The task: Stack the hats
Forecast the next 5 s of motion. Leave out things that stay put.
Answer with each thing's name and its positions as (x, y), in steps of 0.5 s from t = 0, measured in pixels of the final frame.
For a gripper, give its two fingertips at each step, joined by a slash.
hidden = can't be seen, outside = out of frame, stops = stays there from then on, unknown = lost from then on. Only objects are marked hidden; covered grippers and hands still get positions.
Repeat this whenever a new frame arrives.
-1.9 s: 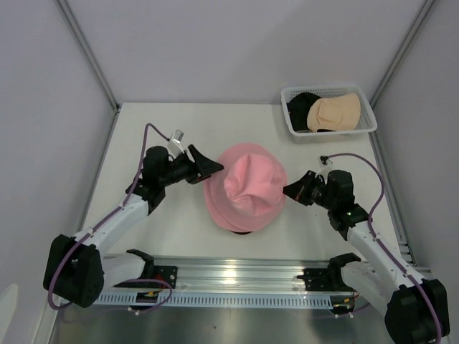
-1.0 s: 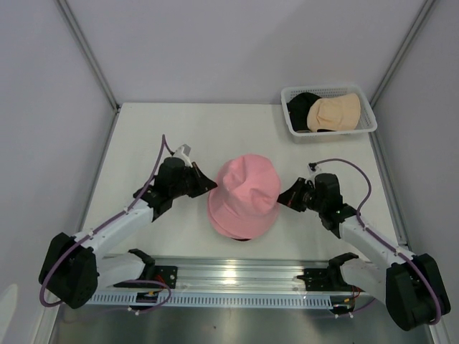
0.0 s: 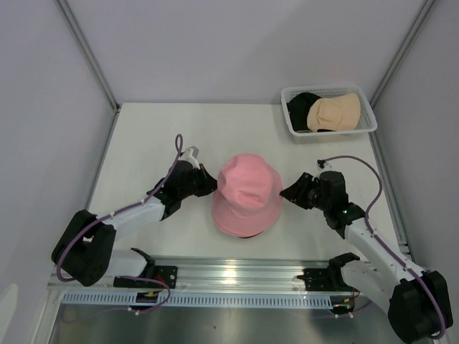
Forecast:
beige bucket hat: (334, 113) (334, 113) (334, 113) (336, 113) (330, 111) (301, 101) (272, 91) (230, 119) (230, 143) (233, 156) (236, 160)
robot's left gripper: (219, 183)/(219, 183) (179, 171)/(198, 165) (161, 161)/(184, 155) (160, 163)/(182, 156) (162, 165)/(184, 157) (164, 158)/(186, 151) (176, 120)/(196, 119) (191, 149)/(202, 138) (198, 148)/(205, 143) (213, 148)/(217, 145) (217, 150)/(221, 147)
robot's right gripper: (282, 192)/(287, 195) (324, 114)/(344, 125) (323, 92)/(344, 97) (311, 111)/(326, 111) (320, 115)/(322, 115) (327, 91)/(327, 91) (284, 62)/(284, 62) (240, 110)/(240, 110) (237, 129)/(237, 129) (237, 141)/(237, 141) (239, 143)/(239, 143)

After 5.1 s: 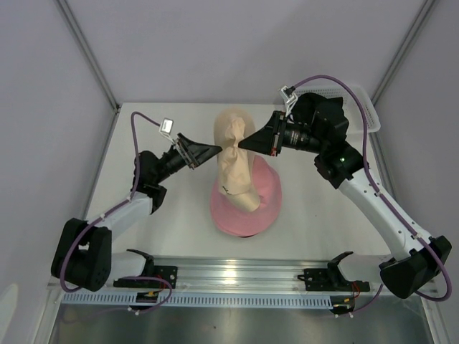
beige bucket hat: (236, 160) (236, 161) (236, 164) (238, 171) (240, 178) (239, 183) stops
robot's left gripper: (219, 149)/(221, 147) (221, 149)/(221, 149) (226, 148)/(226, 148) (248, 148)/(248, 148) (228, 159)/(228, 159) (209, 160)/(209, 160) (201, 170)/(201, 170) (204, 176)/(204, 176) (206, 180)/(206, 180) stops
robot's right gripper: (239, 144)/(239, 144) (241, 145)/(241, 145) (253, 149)/(254, 149) (291, 156)/(292, 156) (272, 172)/(277, 172) (262, 160)/(274, 158) (248, 152)/(260, 151) (261, 145)/(284, 145) (270, 171)/(287, 178) (262, 164)/(273, 168) (260, 164)/(268, 167)

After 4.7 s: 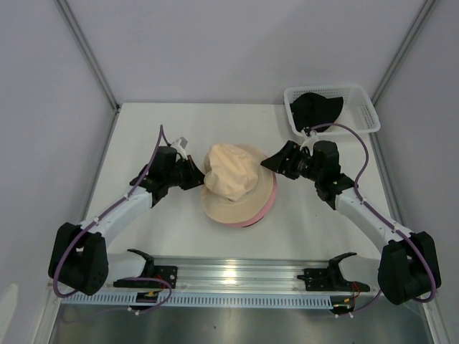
beige bucket hat: (237, 183) (236, 184) (235, 184) (235, 184) (234, 184) (231, 185) (234, 187) (234, 190) stops
robot's left gripper: (209, 180)/(209, 180) (207, 180)/(207, 180) (205, 179)/(205, 179) (205, 179)/(205, 179) (205, 177)/(205, 177) (203, 177)/(203, 177) (202, 175)/(202, 175) (202, 178)/(202, 178) (202, 182)/(203, 182) (177, 184)/(194, 181) (177, 201)/(195, 197)
robot's right gripper: (262, 162)/(272, 166) (261, 168)/(265, 169) (269, 173)/(269, 173) (267, 170)/(277, 174) (263, 166)/(271, 170) (262, 171)/(262, 171) (272, 181)/(272, 181) (273, 190)/(273, 190) (271, 188)/(271, 188) (284, 166)/(303, 173) (322, 91)/(343, 102)

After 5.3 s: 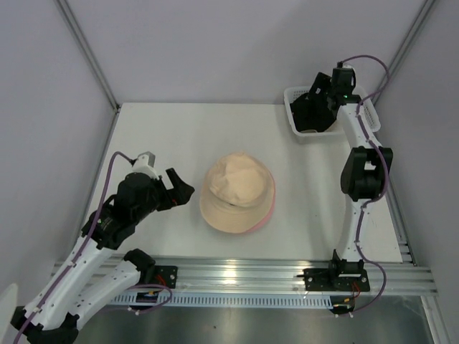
black smiley bucket hat: (316, 112) (314, 112) (316, 111) (317, 111) (318, 111) (318, 111) (316, 103) (293, 80) (217, 114) (204, 136) (198, 147)
robot's left gripper: (170, 194)/(193, 188) (168, 188)/(192, 181) (159, 167)/(184, 161) (160, 149)/(185, 145) (161, 151)/(186, 148) (166, 149)/(191, 146) (170, 144)/(195, 140) (175, 133)/(198, 130) (178, 124)/(198, 136) (189, 139)/(190, 140) (169, 141)/(169, 141)
robot's right gripper: (308, 96)/(326, 104) (297, 119)/(308, 124) (306, 113)/(306, 113) (327, 43)/(327, 43) (338, 107)/(351, 121) (330, 112)/(340, 124) (327, 111)/(327, 111) (305, 38)/(305, 38) (228, 72)/(228, 72) (211, 99)/(211, 99) (218, 127)/(218, 127)

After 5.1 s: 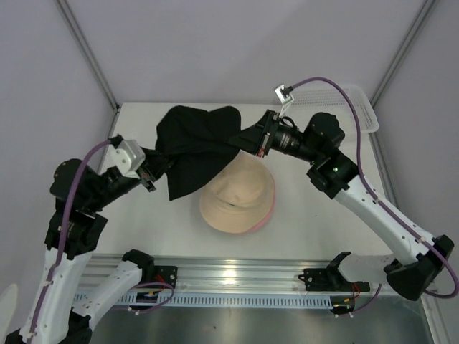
black smiley bucket hat: (197, 149) (232, 168) (246, 181) (248, 188) (248, 187) (248, 185) (241, 185) (234, 185) stops
robot's left gripper: (179, 150)/(179, 150) (216, 177)/(216, 177) (227, 190)/(233, 203) (175, 153)/(193, 149) (207, 169)/(214, 163) (213, 166)/(213, 166) (195, 172)/(195, 172) (204, 184)/(204, 184) (194, 176)/(194, 176) (198, 170)/(198, 170) (201, 163)/(201, 163)
robot's right gripper: (227, 137)/(227, 137) (260, 173)/(260, 173) (279, 194)/(279, 194) (277, 198)/(277, 198) (275, 196)/(275, 196) (271, 192)/(271, 192) (270, 184)/(270, 184) (259, 184)/(259, 184) (272, 171)/(286, 176) (262, 153)/(273, 158) (263, 151)/(271, 157)

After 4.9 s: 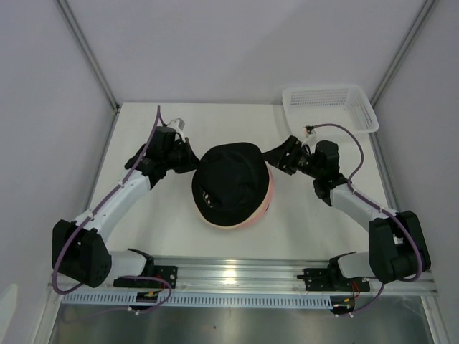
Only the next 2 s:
robot's left gripper: (201, 164)/(201, 164) (203, 160)/(203, 160) (203, 159)/(203, 159) (191, 169)/(200, 167) (145, 148)/(172, 144)
robot's right gripper: (261, 155)/(269, 161) (255, 150)/(262, 153) (258, 157)/(258, 157) (257, 168)/(273, 172) (294, 130)/(318, 134)

